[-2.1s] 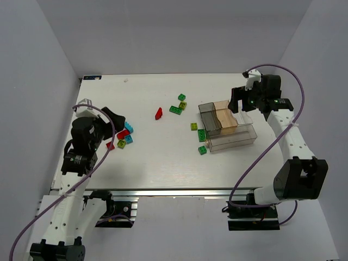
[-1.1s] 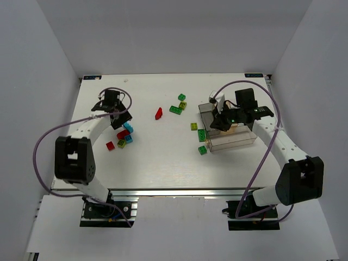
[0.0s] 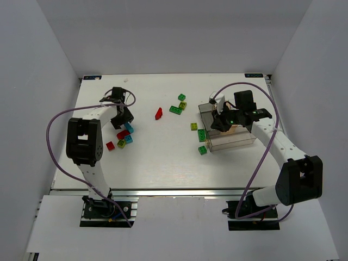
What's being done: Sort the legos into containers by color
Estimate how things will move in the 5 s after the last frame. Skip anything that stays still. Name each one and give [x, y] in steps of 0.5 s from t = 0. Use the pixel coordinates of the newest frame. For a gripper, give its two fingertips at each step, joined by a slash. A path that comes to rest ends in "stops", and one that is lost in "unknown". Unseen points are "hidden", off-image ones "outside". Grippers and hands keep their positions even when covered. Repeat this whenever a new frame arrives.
long blue brick: [129, 128] [153, 117] [177, 106] [202, 114] [206, 120] [209, 123] stops
robot's left gripper: [121, 127]/[129, 122] [127, 127]/[130, 125] [169, 102]/[173, 101] [205, 112]/[208, 111] [206, 111]/[213, 107] [168, 103]/[169, 102] [118, 138]/[129, 130] [109, 152]/[119, 142] [107, 154]/[117, 143] [108, 157]/[118, 148] [120, 160]/[128, 152]
robot's right gripper: [211, 126]/[212, 125] [212, 127]/[213, 126] [218, 117]/[218, 117] [226, 106]/[226, 106] [220, 111]/[224, 108] [198, 125]/[199, 123] [148, 142]/[155, 132] [131, 148]/[140, 138] [126, 140]/[135, 131] [127, 139]/[131, 135] [150, 122]/[154, 117]

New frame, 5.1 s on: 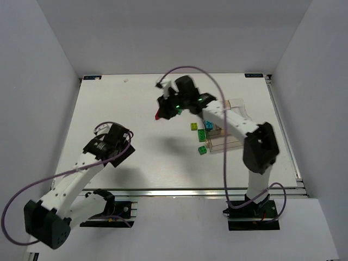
small red brick: hidden hidden hidden [110, 146] [111, 146] [112, 143] [147, 128] [208, 106] [224, 116] [226, 123] [226, 123]
robot's left gripper: [122, 160]/[131, 151] [122, 156]/[133, 148] [111, 156]/[123, 147] [104, 152]/[113, 145] [106, 146]/[114, 140] [109, 145]/[114, 142] [138, 116]/[142, 113] [209, 103]/[213, 101] [225, 113]/[229, 112] [222, 108]/[225, 107] [146, 96]/[155, 90]
robot's right gripper: [158, 115]/[161, 111] [201, 118]/[206, 115] [205, 121]/[214, 117] [206, 114]/[214, 111] [207, 115]/[214, 110] [208, 114]/[215, 110] [218, 106]/[218, 106] [231, 99]/[231, 99] [237, 102]/[237, 102] [228, 106]/[230, 105] [212, 119]/[214, 117]

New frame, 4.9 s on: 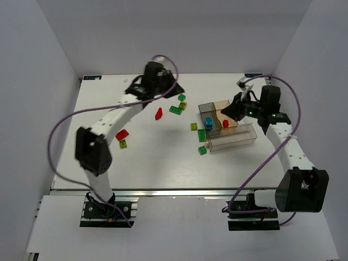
long red brick: [122, 134] [122, 134] [122, 134] [122, 135] [123, 135] [142, 118] [205, 101] [221, 110] [223, 115] stops
robot's left gripper: [181, 91]/[183, 90] [125, 128]/[138, 125] [118, 133]/[130, 135] [118, 129]/[129, 132] [119, 138]/[127, 140] [137, 118]/[143, 118] [202, 106]/[206, 105] [220, 112]/[224, 110] [223, 109]/[226, 108] [157, 96]/[166, 92] [127, 128]/[139, 123]
robot's right gripper: [221, 111]/[221, 111] [208, 125]/[212, 122] [208, 126]/[213, 122] [208, 126]/[213, 122] [208, 126]/[214, 122] [211, 123]/[213, 122] [228, 104]/[228, 104] [238, 99]/[238, 99] [236, 101]/[236, 101] [205, 104]/[208, 102] [160, 107]/[170, 105]

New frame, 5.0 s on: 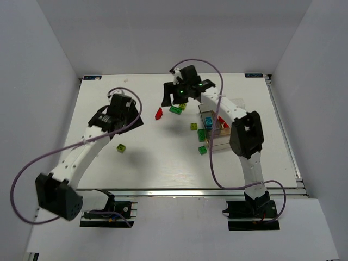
sloped red brick: [159, 114] [158, 114] [160, 111] [181, 89] [225, 110] [224, 122] hidden hidden [223, 122] hidden hidden
robot's left gripper: [129, 127]/[141, 122] [117, 139]/[129, 132] [117, 143]/[129, 136] [117, 153]/[132, 143] [124, 151]/[138, 141] [124, 153]/[138, 143] [132, 149]/[141, 143] [130, 152]/[142, 143] [129, 153]/[141, 144] stops
robot's right gripper: [162, 106]/[172, 104] [153, 116]/[164, 115] [156, 115]/[158, 114] [177, 94]/[180, 92] [227, 112]/[230, 111] [224, 120]/[233, 118] [205, 137]/[207, 130] [206, 154]/[200, 142] [201, 152]/[193, 143] [202, 157]/[195, 146] [203, 155]/[198, 145]

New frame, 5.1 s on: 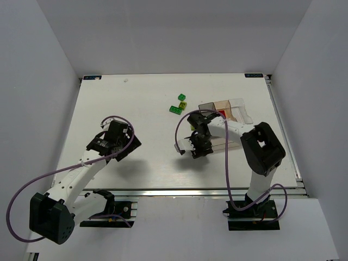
small green brick: hidden hidden hidden [245, 112] [242, 117] stops
robot's left gripper: [127, 153]/[139, 144] [126, 154]/[139, 145] [124, 156]/[137, 146] [125, 156]/[139, 146] [126, 150]/[139, 141] [158, 116]/[168, 110] [167, 113]/[175, 102] [174, 114]/[179, 105] [175, 115]/[179, 109] [173, 117]/[176, 113] [172, 118]/[174, 115]
robot's right gripper: [204, 155]/[198, 146] [188, 143]/[186, 137] [226, 112]/[231, 110] [242, 112]/[248, 111] [239, 111]/[247, 110] [226, 111]/[232, 104] [224, 114]/[232, 107] [224, 115]/[232, 109] [224, 113]/[233, 106] [224, 114]/[232, 107] [222, 116]/[229, 107]

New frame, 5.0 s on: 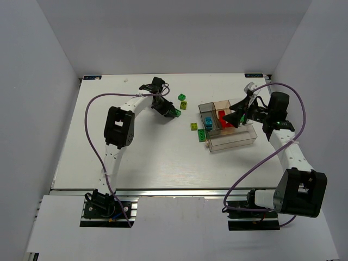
long green brick: [175, 112] [168, 118] [162, 119] [169, 110] [201, 101] [227, 105] [237, 106] [238, 108] [237, 116] [237, 116] hidden
robot's left gripper: [173, 117]/[175, 115] [165, 123]/[166, 122] [159, 124]/[159, 124] [164, 114]/[164, 114] [202, 103]/[202, 103] [226, 110]/[226, 110] [238, 111]/[238, 111] [237, 112]/[239, 111] [238, 111]/[238, 111] [209, 99]/[210, 98] [144, 128]/[156, 122]
robot's right gripper: [222, 116]/[229, 107] [220, 119]/[226, 110] [217, 121]/[223, 112] [217, 121]/[224, 113] [237, 98]/[248, 96] [249, 92]/[261, 92] [249, 93]/[260, 94] [248, 93]/[260, 93] [248, 93]/[259, 93] [228, 109]/[232, 102] [195, 133]/[194, 121]

